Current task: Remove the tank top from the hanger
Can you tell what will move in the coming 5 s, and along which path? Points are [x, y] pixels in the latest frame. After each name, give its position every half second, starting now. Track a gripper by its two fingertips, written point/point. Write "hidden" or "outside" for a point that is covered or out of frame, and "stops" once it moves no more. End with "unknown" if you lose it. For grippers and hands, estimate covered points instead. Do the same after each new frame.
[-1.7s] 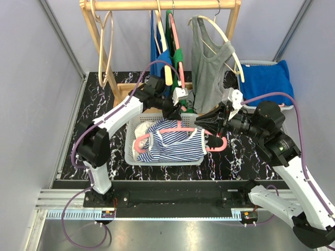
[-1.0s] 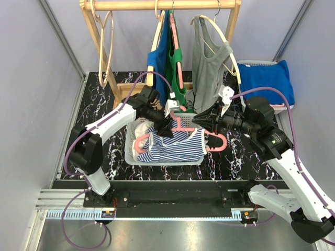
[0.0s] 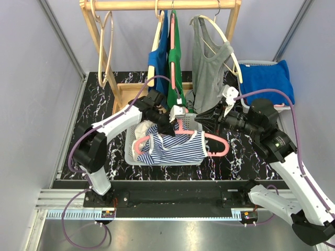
pink plastic hanger: [181, 141] [181, 132] [174, 130] [164, 136] [165, 134] [165, 133] [165, 132] [165, 131] [165, 130] [171, 124] [177, 121]
navy and white striped tank top: [173, 146] [171, 143] [166, 141] [160, 141] [159, 141] [159, 141] [159, 141] [159, 141] [159, 141] [162, 139] [166, 138]
robot's left gripper: [175, 134]/[175, 135] [174, 124]/[174, 126] [164, 117]/[164, 119] [154, 127]/[154, 130] [156, 125]/[156, 127] [156, 122]/[156, 124] [156, 120]/[155, 123] [155, 120]/[155, 123] [155, 120]/[155, 123] [162, 100]/[163, 124] [160, 96]/[164, 120]
robot's right gripper: [195, 118]/[196, 116] [196, 119]/[198, 116] [194, 118]/[196, 115] [185, 119]/[187, 112] [183, 134]/[182, 128] [180, 135]/[180, 130] [182, 132]/[183, 124] [182, 129]/[185, 120] [182, 127]/[182, 127] [188, 120]/[188, 120] [194, 116]/[194, 116]

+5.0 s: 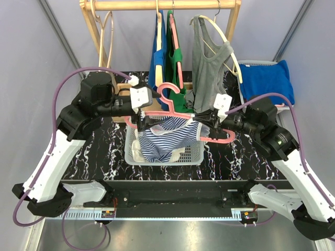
pink plastic hanger: [177, 121] [174, 122] [170, 123] [165, 120] [158, 115] [151, 110] [151, 110] [152, 111] [151, 112] [150, 113] [148, 111]
navy and white striped tank top: [166, 138] [162, 138] [159, 138] [155, 137] [153, 136] [153, 133] [153, 133] [155, 132] [160, 129] [163, 128] [163, 132]
robot's left gripper: [161, 96]/[164, 120] [148, 102]/[154, 127] [163, 105]/[166, 124] [166, 109]/[166, 116] [163, 110]/[164, 111] [158, 103]/[158, 104] [159, 104]/[160, 105] [161, 104]/[161, 105] [161, 106]/[161, 107] [153, 109]/[154, 110] [151, 107]/[151, 108]
robot's right gripper: [194, 116]/[194, 116] [195, 117]/[195, 117] [190, 116]/[190, 116] [185, 114]/[185, 114] [183, 109]/[184, 106] [195, 107]/[204, 95] [176, 118]/[182, 108] [173, 113]/[176, 106] [175, 106]/[175, 106] [204, 98]/[204, 98] [199, 107]/[199, 107]

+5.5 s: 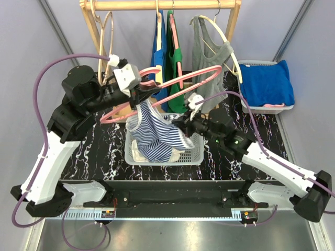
pink plastic hanger: [160, 92] [167, 80] [163, 71] [135, 72] [112, 83] [106, 85] [110, 71] [122, 64] [107, 97] [114, 120] [124, 125]
navy and white striped tank top: [157, 134] [145, 140] [145, 140] [162, 135] [166, 137] [165, 140] stops
robot's left gripper: [161, 86]/[161, 87] [170, 78]/[170, 80] [164, 60]/[165, 61] [136, 65]/[137, 66] [116, 76]/[118, 77] [116, 69]/[117, 69] [118, 51]/[119, 51] [131, 44]/[132, 44] [114, 83]/[115, 84] [122, 112]/[123, 114] [134, 120]/[134, 121]
robot's right gripper: [174, 120]/[174, 120] [155, 119]/[155, 119] [161, 123]/[161, 123] [188, 98]/[188, 98] [176, 115]/[176, 115] [176, 140]/[178, 138] [173, 138]/[184, 130] [173, 135]/[187, 124] [164, 117]/[175, 95] [163, 125]/[168, 98] [152, 128]/[152, 108]

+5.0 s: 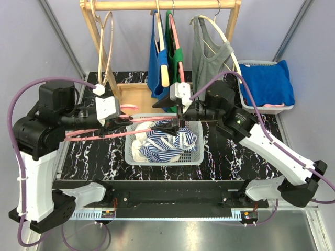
pink plastic hanger: [123, 125] [130, 124] [136, 124] [150, 125] [159, 127] [163, 128] [154, 121] [133, 119] [109, 103] [121, 73] [118, 59]
robot's left gripper: [133, 120]/[134, 121] [137, 120]/[137, 121] [135, 119]/[136, 128] [131, 118]/[133, 130] [132, 120]/[132, 125] [133, 119]/[134, 127] [132, 123]/[132, 123] [107, 131]/[107, 131] [87, 120]/[87, 120] [113, 86]/[113, 86] [111, 65]/[111, 65]
robot's right gripper: [152, 128]/[152, 107] [152, 123]/[152, 116] [153, 120]/[153, 120] [169, 123]/[169, 123] [177, 124]/[177, 124] [182, 124]/[182, 124] [182, 121]/[188, 106] [192, 97]/[210, 79] [191, 98]/[208, 82] [193, 102]/[208, 87] [194, 102]/[209, 87]

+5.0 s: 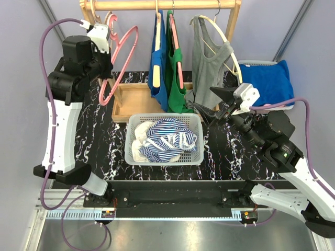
pink plastic hanger: [118, 59] [120, 47] [122, 36] [125, 37] [124, 42] [125, 38] [125, 37] [128, 40] stops
robot's left gripper: [111, 65]/[111, 65] [114, 48]/[114, 48] [116, 43]/[116, 43] [115, 46]/[119, 47] [96, 48]/[121, 53] [93, 54]/[118, 62] [95, 56]/[120, 64] [99, 60]/[123, 68] [99, 61]/[123, 69] stops
robot's right gripper: [194, 102]/[209, 87] [192, 103]/[207, 88] [192, 108]/[206, 95] [194, 110]/[208, 96] [165, 79]/[180, 69] [141, 55]/[158, 49] [148, 61]/[164, 55] [153, 60]/[171, 53] [156, 40]/[171, 35] [146, 55]/[160, 50] [152, 59]/[167, 54]

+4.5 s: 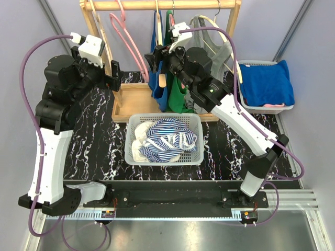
blue tank top: [158, 65] [158, 65] [158, 65] [158, 64] [158, 65] [164, 67] [168, 82] [171, 101] [172, 118] [169, 124] [165, 130]
cream plastic hanger: [160, 44] [160, 44] [160, 44] [159, 43] [161, 40] [165, 42] [164, 53] [160, 69] [156, 84] [152, 96] [149, 109]
robot's left gripper: [100, 63]/[123, 71] [100, 63]/[123, 71] [100, 63]/[123, 71] [98, 64]/[121, 73] [100, 69]/[123, 78] [97, 73]/[121, 82] [105, 67]/[127, 81] [110, 73]/[130, 96] [105, 71]/[126, 97] [127, 82]/[138, 109] [136, 99]/[137, 104]
robot's right gripper: [145, 55]/[159, 50] [152, 59]/[167, 54] [150, 61]/[166, 57] [158, 63]/[162, 62] [165, 54]/[169, 52] [168, 57]/[173, 55] [212, 71]/[217, 67] [205, 80]/[209, 75] [188, 108]/[190, 103] [187, 119]/[188, 114] [184, 121]/[185, 116]

